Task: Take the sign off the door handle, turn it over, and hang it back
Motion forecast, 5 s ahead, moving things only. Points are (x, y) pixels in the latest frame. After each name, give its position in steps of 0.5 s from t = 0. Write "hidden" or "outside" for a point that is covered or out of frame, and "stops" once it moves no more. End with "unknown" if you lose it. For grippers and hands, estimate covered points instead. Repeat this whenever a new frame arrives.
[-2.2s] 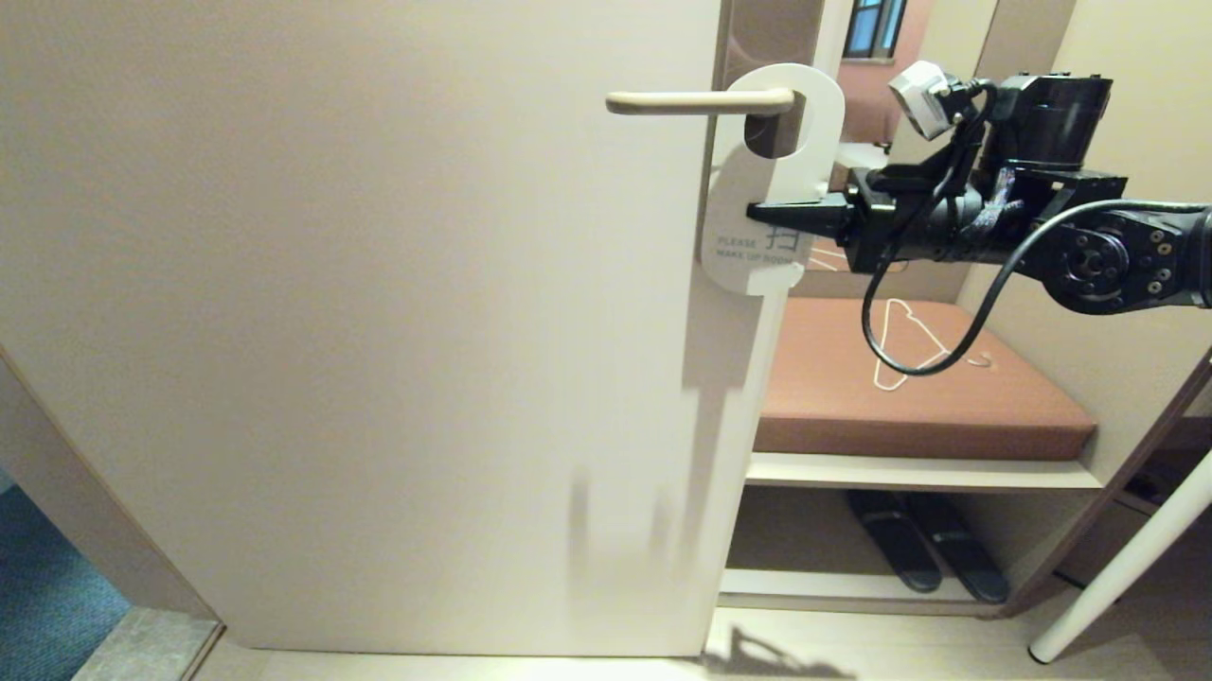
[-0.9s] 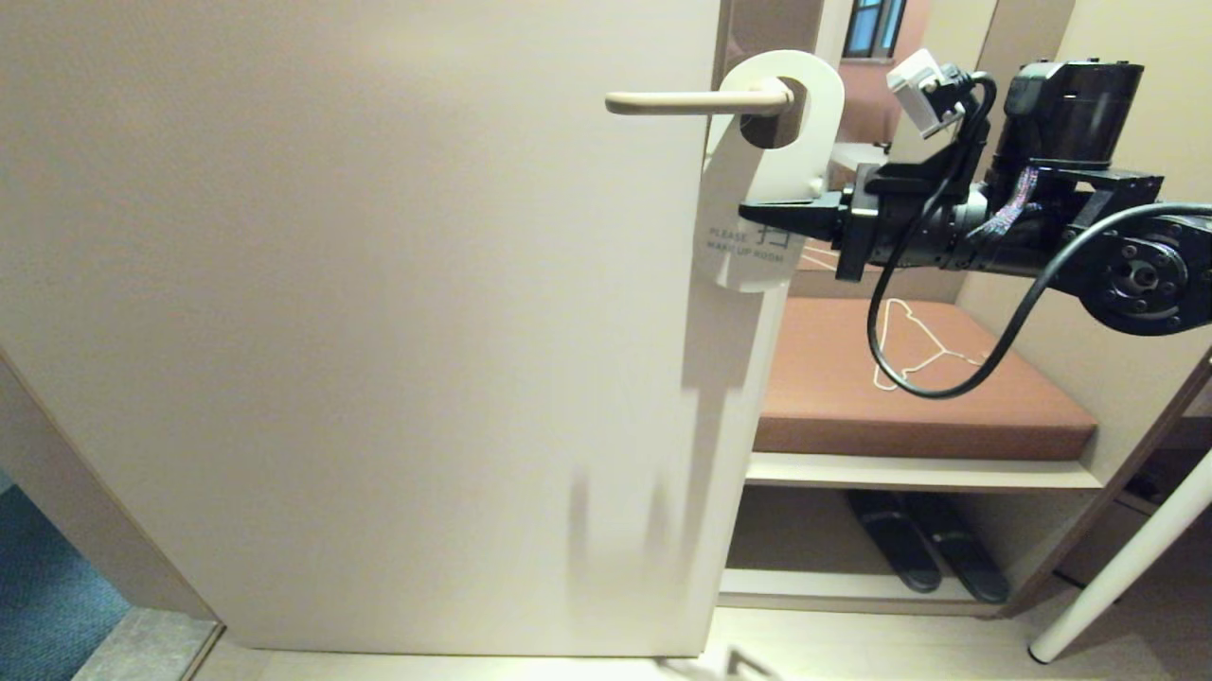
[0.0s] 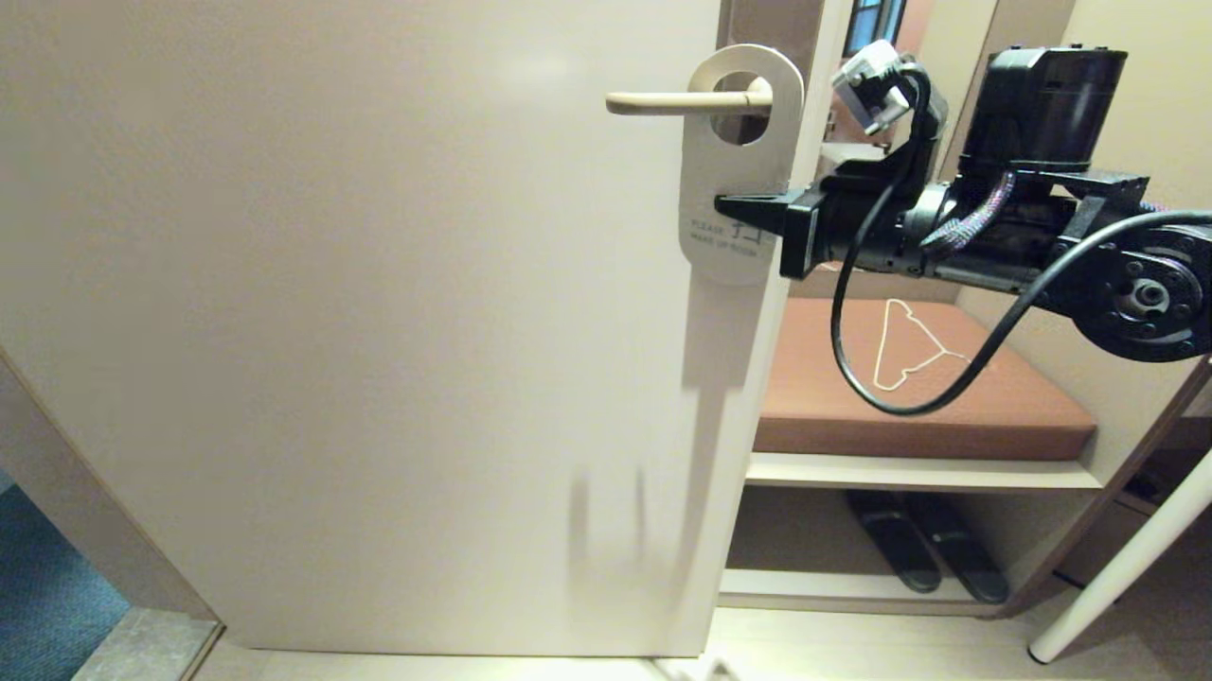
white door hanger sign: (739, 163) (733, 159) (706, 156) (678, 153) (650, 152) (625, 154) (599, 156) (590, 170) (653, 194) (672, 201) (687, 248)
robot's right gripper: (747, 205) (739, 201) (704, 200) (675, 194) (652, 202) (640, 212) (607, 189) (603, 217) (674, 253) (697, 261) (686, 323)

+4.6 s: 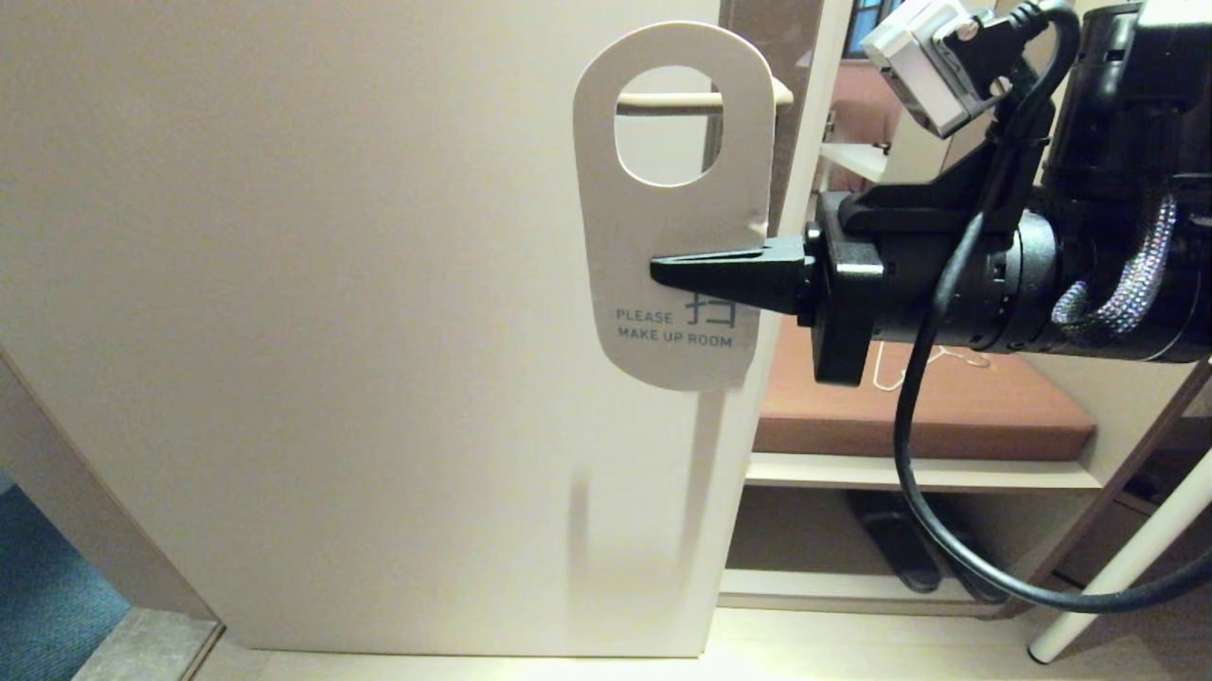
white door hanger sign: (674, 202) (691, 259) (702, 283) (704, 257) (706, 231) (694, 239) (669, 272) (652, 296) (641, 285) (599, 268) (582, 271)
robot's left gripper: outside outside outside outside (207, 498) (392, 451) (507, 438) (523, 442) (545, 405) (569, 430) (575, 424)
robot's right gripper: (693, 269) (695, 338) (731, 351) (731, 327) (724, 315) (714, 320) (698, 351) (684, 368) (677, 359) (632, 331) (615, 348)

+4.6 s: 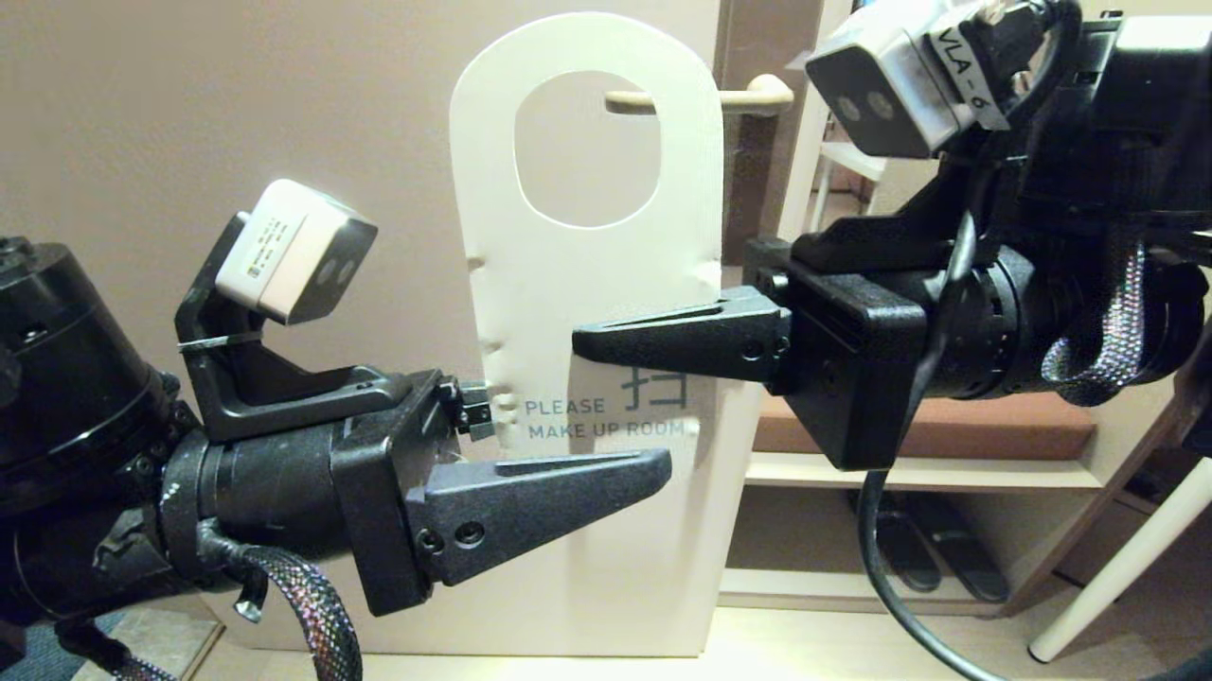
white door hanger sign: (589, 265) (581, 273) (573, 281) (566, 286) (566, 278) (566, 271) (557, 276) (549, 309) (542, 342) (541, 327) (535, 323)
robot's left gripper: (571, 431) (578, 427) (594, 441) (594, 437) (593, 443) (596, 451) (601, 455) (591, 479) (566, 505) (556, 494) (558, 494)
robot's right gripper: (626, 333) (614, 348) (612, 351) (607, 356) (606, 342) (606, 348) (588, 356) (578, 381) (580, 406) (581, 394) (576, 379)

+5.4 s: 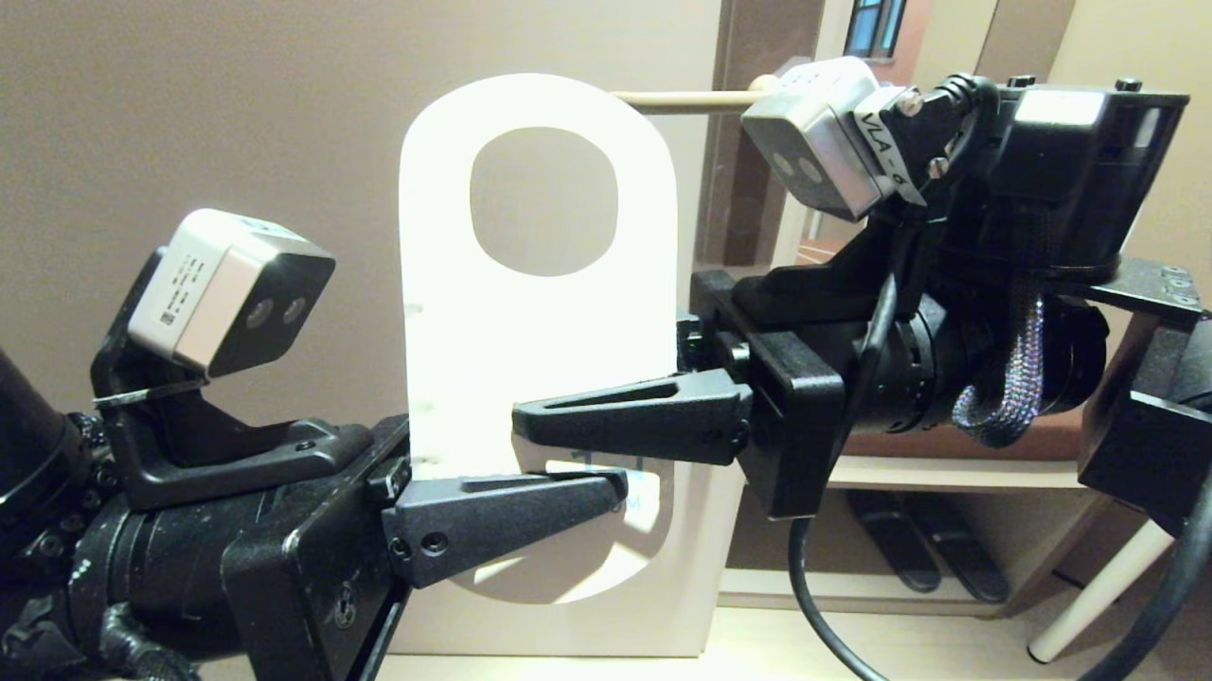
white door hanger sign: (540, 339) (515, 323) (490, 308) (435, 290) (335, 321) (234, 348) (157, 404) (112, 431) (80, 385) (150, 299) (256, 205)
robot's left gripper: (560, 498) (555, 493) (516, 446) (473, 431) (394, 459) (302, 466) (220, 499) (177, 537) (152, 501) (156, 390) (249, 282)
robot's right gripper: (576, 377) (607, 349) (709, 302) (840, 334) (980, 371) (1132, 502) outside outside stops

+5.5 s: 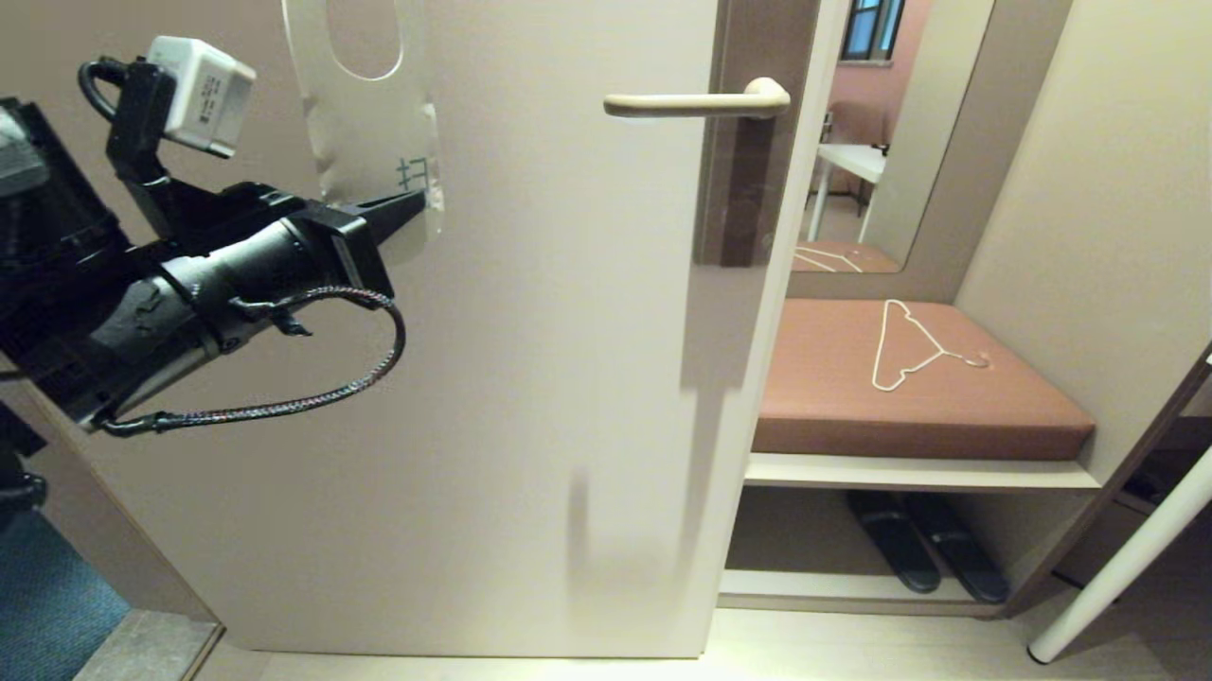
white door hanger sign: (369, 104) (451, 116) (526, 119) (566, 123) (584, 139) (621, 151) (658, 162) (687, 166) (702, 170) (709, 176) (716, 182)
robot's left gripper: (390, 210) (458, 215) (532, 206) (570, 210) (581, 228) (615, 232) (655, 246) (684, 249) (697, 251) (696, 250) (676, 230)

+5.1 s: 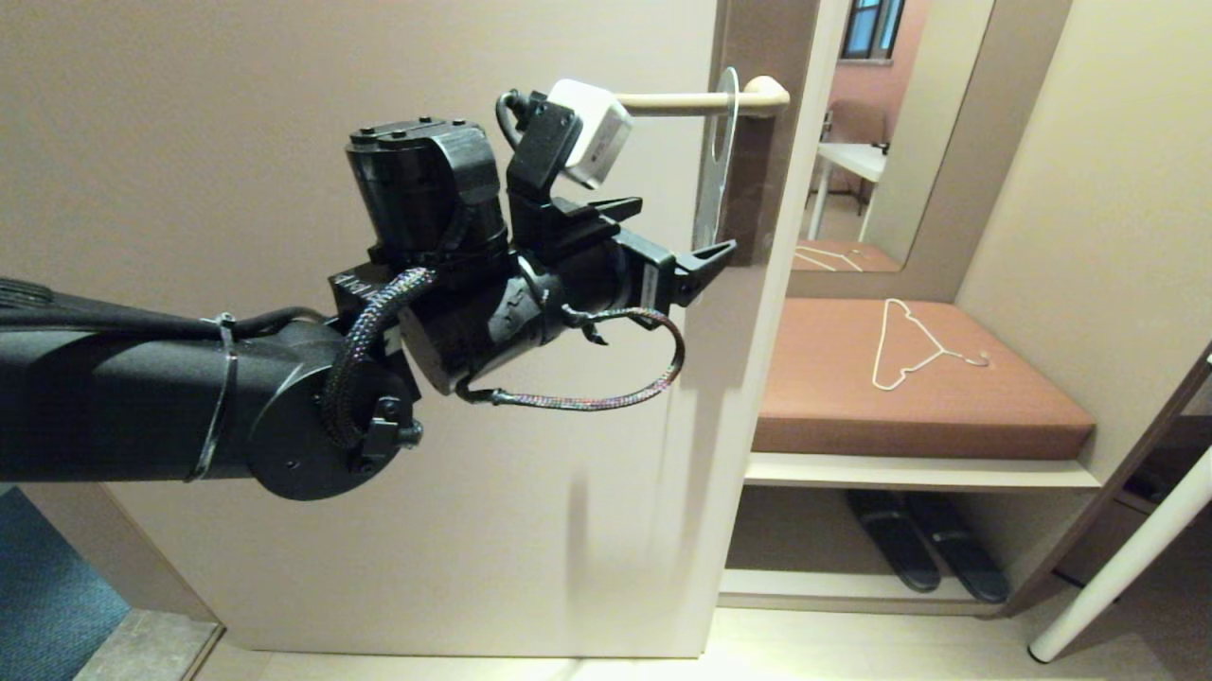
white door hanger sign: (718, 183) (721, 183) (722, 183) (721, 182) (735, 180) (716, 177) (701, 176) hidden (693, 183) stops
robot's left gripper: (659, 234) (628, 229) (639, 214) (695, 172) (774, 220) (761, 204) (772, 192) (814, 183) (668, 204) (607, 187) (637, 196)

